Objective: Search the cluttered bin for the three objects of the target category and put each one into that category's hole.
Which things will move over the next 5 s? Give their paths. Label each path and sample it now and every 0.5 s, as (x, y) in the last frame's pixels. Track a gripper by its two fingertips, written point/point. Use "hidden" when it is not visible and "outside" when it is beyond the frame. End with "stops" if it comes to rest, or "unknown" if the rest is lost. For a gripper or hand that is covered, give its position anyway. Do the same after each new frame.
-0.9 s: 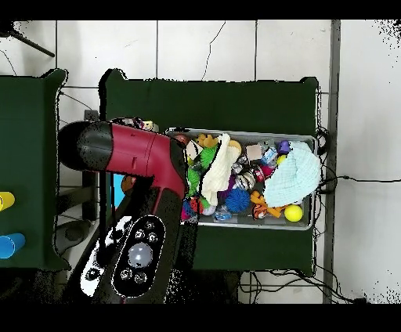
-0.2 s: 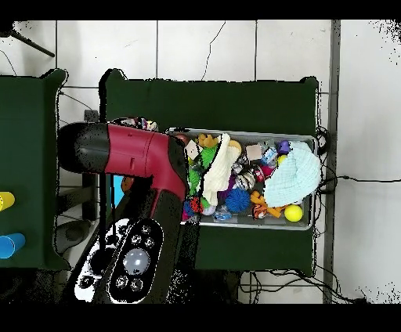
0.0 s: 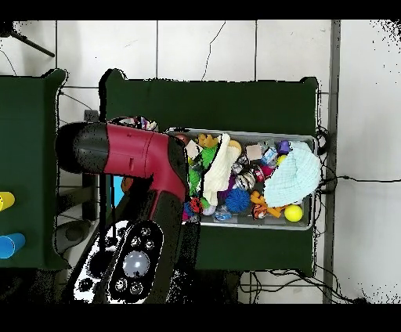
crushed drink can: (133, 129) (132, 131) (130, 135) (128, 138) (128, 139) (129, 139) (130, 139) (130, 141) (129, 143) (131, 143) (135, 141)
gripper: (145, 137)/(145, 137) (144, 138)/(144, 138) (143, 143)/(143, 143) (137, 146)/(137, 146) (134, 146)/(134, 146) (138, 144)/(138, 144) (144, 141)/(144, 141) (151, 141)/(151, 141) stops

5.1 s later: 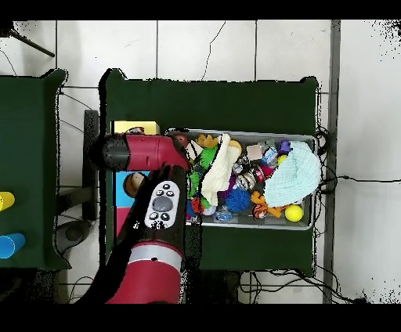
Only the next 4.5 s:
gripper: (149, 142)/(149, 142) (143, 137)/(147, 144) (143, 136)/(147, 144) (143, 136)/(147, 143) (146, 139)/(146, 139) (145, 140)/(145, 140) (141, 139)/(141, 139) (139, 125)/(139, 125) (153, 119)/(153, 119) (166, 119)/(166, 119)

